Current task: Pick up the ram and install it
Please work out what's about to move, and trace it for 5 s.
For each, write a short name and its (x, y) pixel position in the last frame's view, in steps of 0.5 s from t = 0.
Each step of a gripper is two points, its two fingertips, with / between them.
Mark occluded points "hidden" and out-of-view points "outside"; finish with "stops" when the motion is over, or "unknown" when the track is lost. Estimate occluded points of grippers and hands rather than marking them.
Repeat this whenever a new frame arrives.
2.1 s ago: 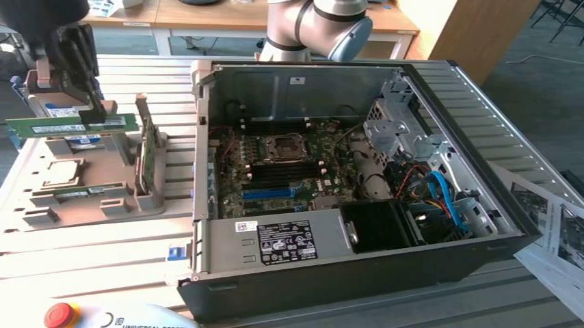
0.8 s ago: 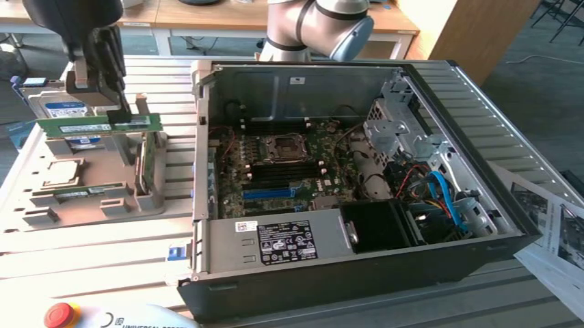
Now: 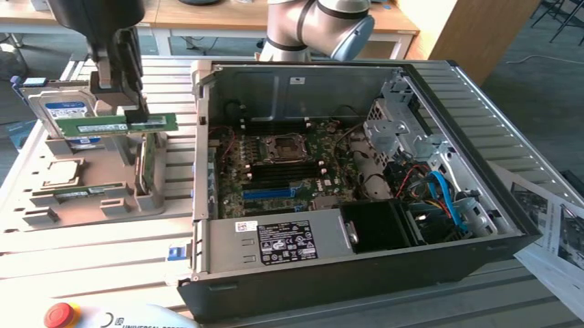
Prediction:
green RAM stick: (117, 125) (127, 125) (137, 124) (147, 124) (158, 124) (170, 124) (182, 124) (193, 124) (204, 125) (217, 125) (230, 125)
gripper: (137, 120)/(137, 121) (147, 120)/(147, 121) (157, 120)/(157, 121) (167, 120)/(166, 121) (176, 120)/(176, 121) (186, 120)/(186, 121) (198, 120)/(198, 121) (210, 120)/(210, 121) (222, 120)/(222, 121) (233, 120)/(233, 121) (244, 120)/(245, 121)

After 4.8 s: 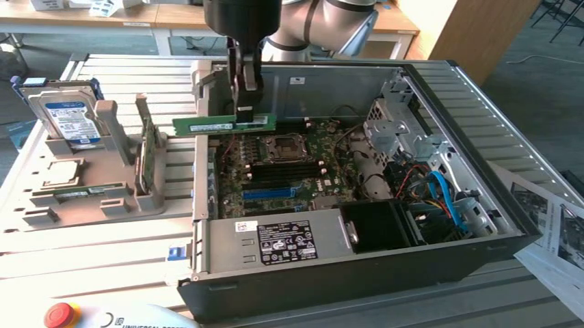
green RAM stick: (225, 125) (237, 125) (248, 125) (258, 125) (268, 126) (278, 126) (290, 126) (300, 126) (307, 126) stops
gripper: (240, 120)/(240, 121) (251, 120)/(252, 121) (263, 121)/(263, 122) (274, 121)/(274, 122) (284, 121)/(285, 122) (295, 121)/(296, 122) (306, 121)/(306, 122) (315, 121)/(316, 122) (324, 121)/(325, 122) stops

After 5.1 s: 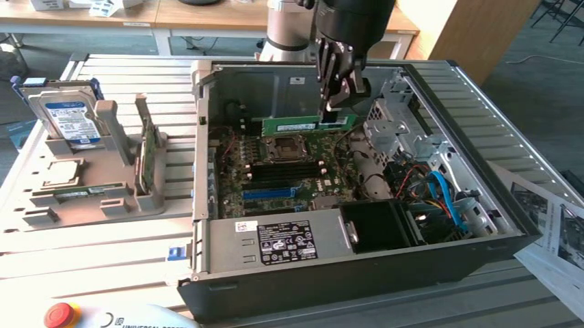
green RAM stick: (309, 125) (308, 122) (307, 119) (306, 116) (305, 113) (303, 110) stops
gripper: (325, 120)/(325, 121) (324, 117)/(324, 118) (322, 114)/(323, 115) (321, 110)/(322, 111) (320, 107)/(321, 108) (319, 105)/(320, 106) stops

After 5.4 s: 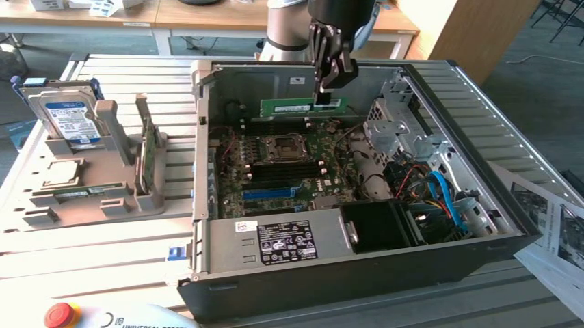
green RAM stick: (303, 108) (303, 108) (303, 108) (303, 108) (303, 109) (303, 112) (302, 114) (301, 116) (300, 118) stops
gripper: (319, 102)/(319, 102) (319, 102)/(319, 103) (319, 102)/(319, 103) (319, 102)/(319, 103) (319, 103)/(319, 104) (318, 106)/(318, 107) (317, 109)/(317, 110) (316, 112)/(316, 113) (315, 114)/(315, 115) stops

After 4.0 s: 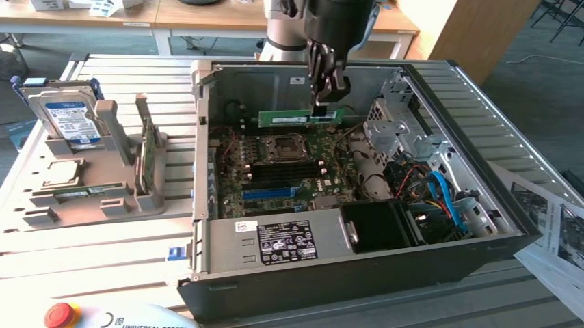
green RAM stick: (300, 118) (300, 121) (299, 123) (298, 125) (297, 127) (297, 129) (297, 130) (297, 132) (296, 133) stops
gripper: (315, 114)/(315, 115) (314, 116)/(315, 117) (314, 119)/(314, 119) (313, 120)/(313, 121) (311, 123)/(312, 123) (311, 124)/(311, 125) (310, 125)/(310, 126) (310, 127)/(310, 128) (309, 129)/(310, 129) stops

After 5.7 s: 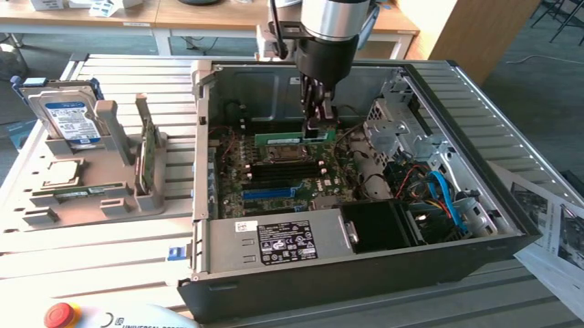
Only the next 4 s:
green RAM stick: (295, 139) (294, 142) (294, 144) (293, 146) (293, 149) (293, 150) stops
gripper: (308, 136)/(308, 136) (307, 138)/(307, 139) (306, 140)/(306, 141) (306, 142)/(306, 143) (305, 144)/(305, 145) (304, 146)/(304, 146) (304, 147)/(304, 148) stops

